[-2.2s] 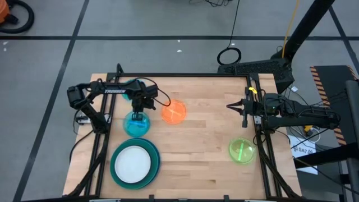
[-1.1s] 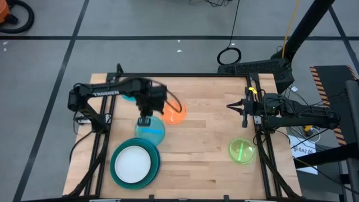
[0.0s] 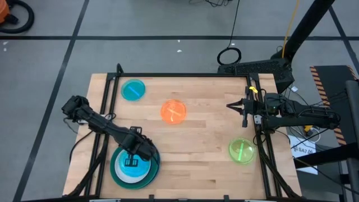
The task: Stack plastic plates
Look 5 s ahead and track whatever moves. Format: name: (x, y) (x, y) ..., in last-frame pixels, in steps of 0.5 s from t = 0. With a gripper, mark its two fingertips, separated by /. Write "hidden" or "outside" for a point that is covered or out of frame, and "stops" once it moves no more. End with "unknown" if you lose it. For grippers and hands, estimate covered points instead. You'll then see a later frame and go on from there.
robot's left gripper: (135, 148)/(135, 148) (136, 145)/(136, 147) (136, 142)/(135, 146) (148, 128)/(148, 132) (151, 121)/(151, 125) (148, 106)/(149, 111) (143, 102)/(144, 106) (141, 102)/(142, 107) stops
robot's right gripper: (226, 106)/(226, 105) (226, 106)/(226, 105) (226, 105)/(226, 104) (219, 101)/(219, 101) (208, 101)/(208, 100) (197, 105)/(197, 104) (185, 105)/(186, 104) (181, 105)/(181, 105) (184, 105)/(185, 105) (182, 105)/(186, 103) (181, 105)/(185, 103)

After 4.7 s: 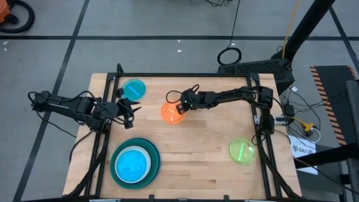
translucent orange plate: (173, 112) (173, 112) (172, 112) (171, 113) (171, 113) (170, 114) (169, 115) (168, 114) (156, 124) (146, 137) (137, 152)
robot's right gripper: (182, 105)/(186, 103) (181, 106)/(186, 104) (180, 108)/(184, 106) (181, 107)/(182, 107) (181, 107)/(181, 107) (181, 108)/(181, 108) (179, 107)/(179, 107) (177, 104)/(177, 104) (164, 113)/(164, 113) (158, 124)/(158, 124) (145, 140)/(145, 140)

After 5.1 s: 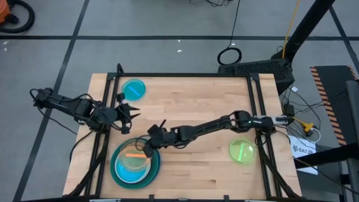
translucent orange plate: (135, 155) (134, 159) (135, 160) (135, 163) stops
robot's left gripper: (140, 109)/(141, 113) (140, 111)/(140, 116) (140, 111)/(140, 116) (140, 111)/(140, 116) (140, 111)/(140, 116) (140, 111)/(140, 116) (140, 111)/(141, 116) (140, 111)/(141, 116) (141, 107)/(142, 111) (146, 101)/(149, 104) (144, 90)/(146, 93)
robot's right gripper: (145, 143)/(145, 143) (144, 147)/(144, 147) (143, 148)/(144, 147) (142, 149)/(144, 147) (140, 149)/(142, 147) (143, 151)/(145, 148) (143, 151)/(145, 148) (171, 138)/(171, 134) (188, 127)/(187, 124) (198, 119)/(198, 116) (199, 102)/(199, 100)

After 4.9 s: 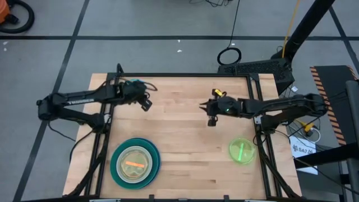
small translucent teal plate: (133, 90) (133, 90) (133, 90) (133, 90) (133, 90) (133, 90) (133, 90) (133, 90) (133, 90) (136, 91) (143, 95)
robot's left gripper: (145, 92)/(148, 95) (135, 83)/(138, 85) (126, 80)/(129, 82) (124, 81)/(127, 83) (124, 84)/(127, 85) (124, 81)/(128, 83) (124, 79)/(129, 81) (125, 80)/(129, 82) (125, 80)/(129, 82) (127, 83)/(131, 85) (138, 87)/(142, 89)
robot's right gripper: (199, 106)/(199, 104) (202, 88)/(202, 87) (206, 89)/(206, 88) (208, 81)/(209, 80) (210, 74)/(211, 73) stops

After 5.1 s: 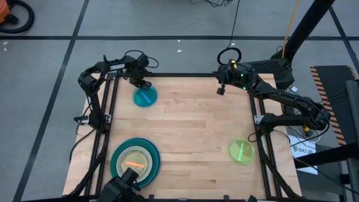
small translucent teal plate: (145, 96) (145, 95) (148, 93) (149, 92) (154, 93) (154, 112) (146, 146) (138, 162) stops
robot's left gripper: (138, 87)/(142, 89) (138, 87)/(140, 88) (138, 88)/(139, 88) (140, 85)/(140, 85) (143, 83)/(143, 83) (149, 101)/(149, 101) (142, 131)/(142, 131) (136, 146)/(136, 146) stops
robot's right gripper: (212, 73)/(212, 71) (212, 73)/(212, 71) (212, 73)/(212, 71) (212, 73)/(212, 71) (212, 73)/(212, 71) (212, 73)/(212, 71) (211, 73)/(212, 71) (210, 77)/(210, 76) (208, 80)/(209, 79) (207, 83)/(207, 82) (207, 83)/(207, 82)

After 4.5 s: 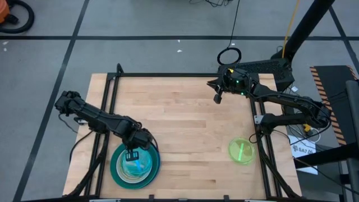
robot's left gripper: (134, 146)/(134, 146) (136, 146)/(136, 146) (136, 146)/(136, 146) (133, 146)/(133, 146) (127, 149)/(127, 149) (128, 148)/(128, 149) (127, 148)/(127, 148) (127, 146)/(128, 150) (134, 142)/(135, 147) (135, 151)/(136, 156) (134, 155)/(135, 159)
robot's right gripper: (207, 83)/(207, 82) (207, 83)/(207, 82) (207, 83)/(207, 82) (207, 83)/(207, 82) (207, 83)/(207, 82) (207, 83)/(207, 82) (207, 83)/(207, 82) (207, 83)/(207, 82) (207, 83)/(207, 82) (207, 85)/(207, 84) (203, 97)/(203, 96)

